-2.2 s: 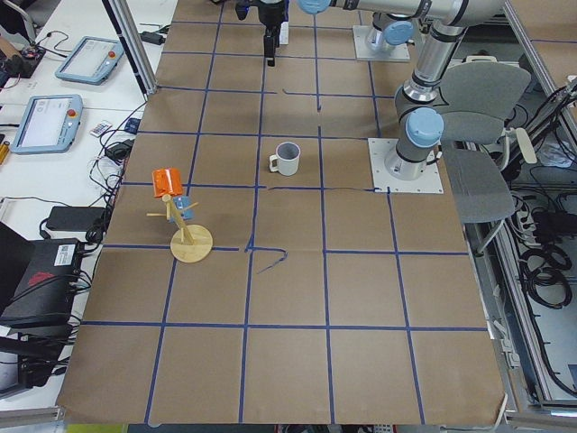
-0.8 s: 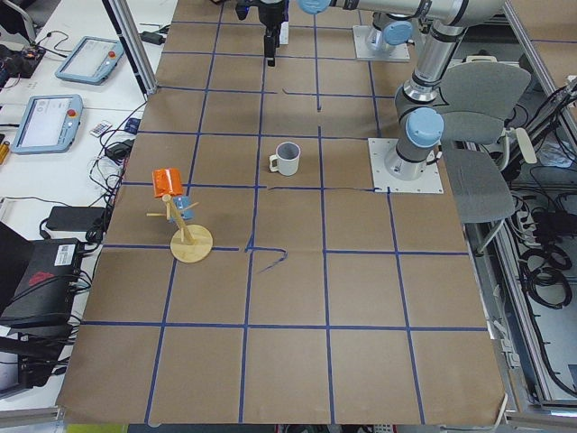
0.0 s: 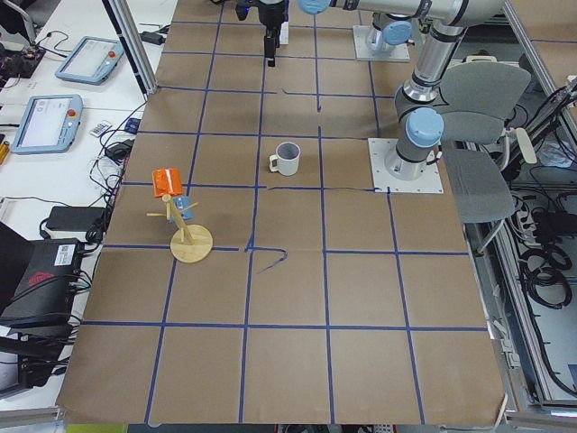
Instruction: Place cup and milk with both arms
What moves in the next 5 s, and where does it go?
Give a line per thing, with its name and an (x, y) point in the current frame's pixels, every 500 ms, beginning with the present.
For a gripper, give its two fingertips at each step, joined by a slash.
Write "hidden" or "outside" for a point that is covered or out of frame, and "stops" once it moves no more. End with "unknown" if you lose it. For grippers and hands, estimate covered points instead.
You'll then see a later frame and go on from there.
white mug: (286, 159) (286, 159) (286, 159) (284, 159) (282, 156) (289, 129) (296, 101) (302, 87) (307, 84) stops
left gripper: (271, 67)/(270, 60) (277, 101)/(274, 95) (281, 136)/(280, 129) (282, 153)/(281, 147) (281, 147)/(280, 144) (289, 120)/(288, 116) (296, 92)/(295, 89) (301, 78)/(301, 75) (305, 75)/(304, 71) (293, 71)/(291, 65) (282, 68)/(280, 62)

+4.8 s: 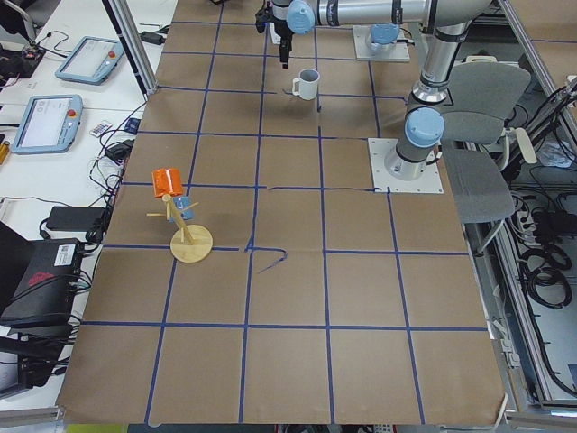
blue and white milk carton: (279, 21) (278, 19) (277, 17) (283, 26) (291, 39) (299, 52) (301, 59) stops
left gripper: (286, 69)/(284, 62) (278, 67)/(276, 61) (270, 66)/(268, 60) stops

